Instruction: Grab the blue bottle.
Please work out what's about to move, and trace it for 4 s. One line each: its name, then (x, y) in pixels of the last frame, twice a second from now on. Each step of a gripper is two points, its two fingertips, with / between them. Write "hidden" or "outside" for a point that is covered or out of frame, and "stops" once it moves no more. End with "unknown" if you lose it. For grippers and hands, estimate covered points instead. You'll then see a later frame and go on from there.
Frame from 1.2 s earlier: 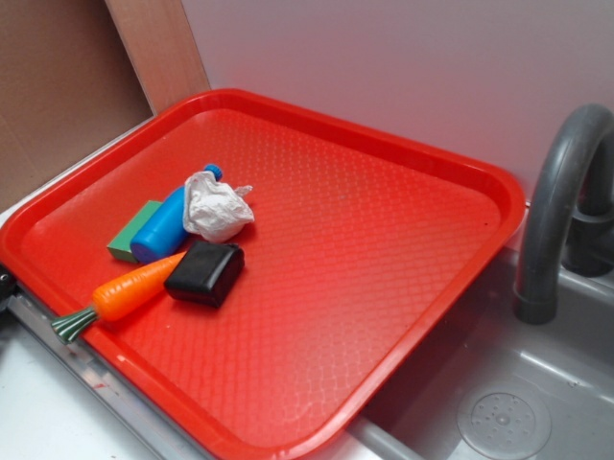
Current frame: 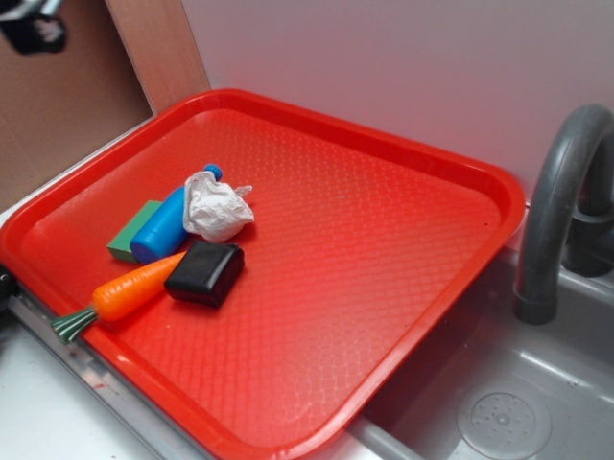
blue bottle: (173, 218) (173, 218) (173, 218) (176, 219) (181, 218) (185, 212) (184, 211) (152, 168) (104, 82)
crumpled white paper: (217, 208) (217, 208) (217, 208) (220, 208) (225, 207) (237, 189) (240, 184) stops
green block: (138, 231) (138, 231) (138, 231) (138, 231) (140, 231) (141, 230) (140, 230) (124, 231) (115, 232)
black box: (205, 273) (205, 273) (205, 273) (207, 272) (211, 263) (217, 263) stops
robot's right gripper: outside/(20, 24) (75, 120)/(129, 109) (123, 177)/(175, 172) (140, 213)/(191, 215) (133, 202)/(191, 193) (132, 202)/(194, 189) (140, 208)/(187, 200) (122, 202)/(171, 198) (51, 68)/(105, 50)

